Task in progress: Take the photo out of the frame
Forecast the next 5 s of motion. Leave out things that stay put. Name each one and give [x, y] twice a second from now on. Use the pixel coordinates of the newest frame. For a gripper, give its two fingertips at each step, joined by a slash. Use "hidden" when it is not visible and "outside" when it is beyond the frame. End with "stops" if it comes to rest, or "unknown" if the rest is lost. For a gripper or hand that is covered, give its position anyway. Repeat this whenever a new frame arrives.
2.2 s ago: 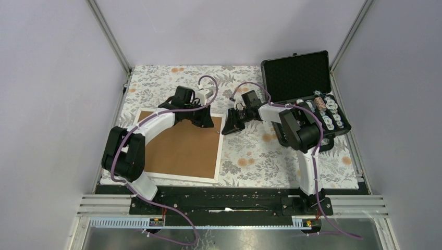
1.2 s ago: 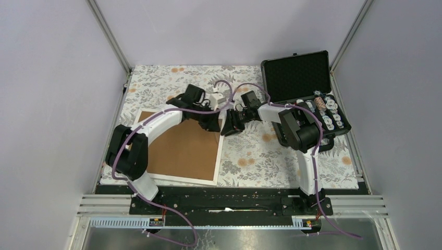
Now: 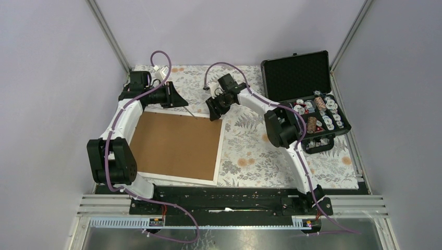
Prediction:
white picture frame with brown backing: [176, 146] [180, 144] [190, 139] [190, 141] [193, 140] [197, 138] [197, 135] [197, 131] stops
orange-handled screwdriver: [183, 106] [184, 107] [184, 108] [182, 107] [180, 107] [178, 108] [178, 109] [179, 111] [189, 117] [193, 115] [196, 114]
robot's left gripper: [186, 104]/[188, 103] [187, 104]/[188, 104] [185, 104]/[186, 104] [184, 105]/[186, 104] [180, 105]/[182, 105] [180, 105]/[182, 105] [181, 106]/[182, 105] [182, 108]/[183, 107] [197, 117]/[198, 116] [200, 112]/[201, 111] [198, 111]/[199, 110]
robot's right gripper: [211, 120]/[216, 116] [219, 119]/[221, 117] [241, 128]/[244, 129] [225, 118]/[234, 114] [214, 122]/[220, 119] [222, 117]/[223, 117] [239, 119]/[242, 120] [227, 136]/[236, 137] [204, 120]/[211, 111] [197, 130]/[202, 121] [204, 125]/[209, 117]

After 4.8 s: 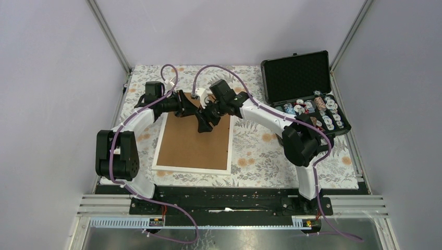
orange-handled screwdriver: [195, 113] [197, 115] [197, 114] [207, 127] [212, 131] [213, 131] [213, 133] [207, 137] [206, 140] [207, 143] [208, 145]
robot's left gripper: [200, 111]/[201, 110] [200, 113]/[201, 111] [201, 112]/[202, 111] [190, 110]/[196, 110] [194, 120]/[194, 130] [206, 127]/[205, 136] [210, 131]/[209, 133] [204, 131]/[205, 133] [201, 146]/[201, 148] [203, 146]/[204, 148] [206, 146]/[206, 148]
robot's right gripper: [199, 131]/[204, 123] [209, 117]/[214, 109] [203, 122]/[206, 118] [212, 132]/[212, 132] [223, 139]/[223, 139] [221, 139]/[221, 139] [220, 140]/[220, 140] [230, 133]/[232, 130] [234, 133]/[243, 132] [230, 142]/[236, 143] [229, 146]/[235, 147]

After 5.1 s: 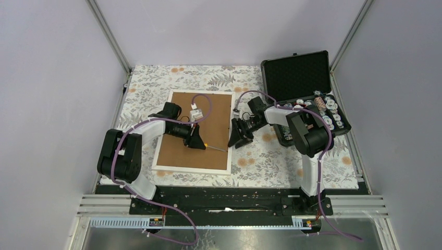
white picture frame with brown backing: [197, 131] [199, 128] [201, 126] stops
orange-handled screwdriver: [208, 146] [205, 141] [202, 136] [199, 131] [203, 134] [207, 137] [209, 139] stops
robot's left gripper: [205, 146]/[206, 147] [199, 137]/[200, 138] [197, 135]/[199, 136] [196, 131]/[198, 132] [200, 133]/[201, 134] [205, 137]/[206, 138] [209, 138]/[210, 139] [210, 140]/[211, 141] [211, 139]/[211, 141] [217, 134]/[218, 136] [220, 131]/[221, 133]
robot's right gripper: [229, 146]/[235, 147] [224, 113]/[236, 115] [230, 104]/[235, 105] [238, 100]/[240, 101] [233, 96]/[245, 100] [234, 117]/[245, 120] [233, 134]/[241, 138] [231, 136]/[236, 138] [233, 137]/[235, 138] [233, 137]/[234, 138] [229, 135]/[235, 139]

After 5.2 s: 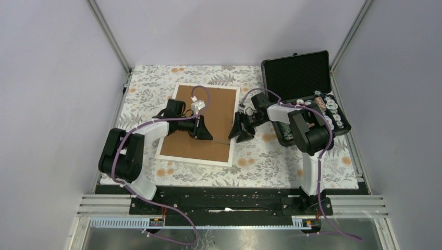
orange-handled screwdriver: [212, 140] [213, 140] [215, 140] [218, 135] [217, 133] [213, 127] [213, 121] [213, 128] [214, 133] [213, 135] [207, 139]
robot's left gripper: [212, 137]/[213, 138] [212, 140]/[213, 140] [217, 138]/[218, 139] [237, 130]/[238, 133] [220, 127]/[222, 128] [218, 119]/[219, 119] [216, 114]/[218, 113] [208, 121]/[209, 127] [212, 132]/[211, 138] [212, 134]/[212, 136] [204, 139]/[204, 140]
robot's right gripper: [229, 138]/[236, 141] [232, 147]/[236, 149] [231, 148]/[233, 149] [229, 147]/[230, 148] [232, 137]/[237, 140] [222, 126]/[228, 121] [218, 131]/[218, 131] [220, 140]/[220, 140] [222, 144]/[222, 144] [225, 145]/[225, 142] [232, 128]/[241, 121]

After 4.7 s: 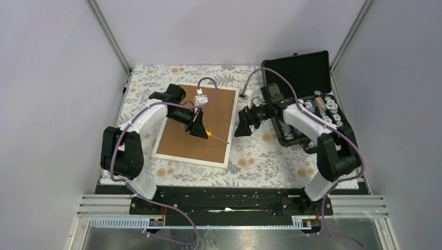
orange-handled screwdriver: [211, 135] [207, 139] [208, 140] [210, 140] [215, 138] [222, 136] [211, 123] [211, 114] [210, 117] stops
robot's left gripper: [208, 136]/[208, 137] [202, 143]/[203, 144] [205, 139]/[206, 140] [207, 141]/[208, 143] [214, 138]/[215, 140] [228, 133]/[230, 135] [210, 120]/[212, 120] [210, 109]/[211, 108] [209, 115]/[210, 114] stops
robot's right gripper: [234, 135]/[240, 127] [230, 136]/[239, 134] [229, 140]/[235, 141] [229, 140]/[232, 141] [229, 141]/[232, 141] [229, 141]/[232, 142] [228, 137]/[234, 138] [234, 119]/[239, 120] [233, 121]/[237, 121] [232, 126]/[235, 127] [232, 126]/[234, 127]

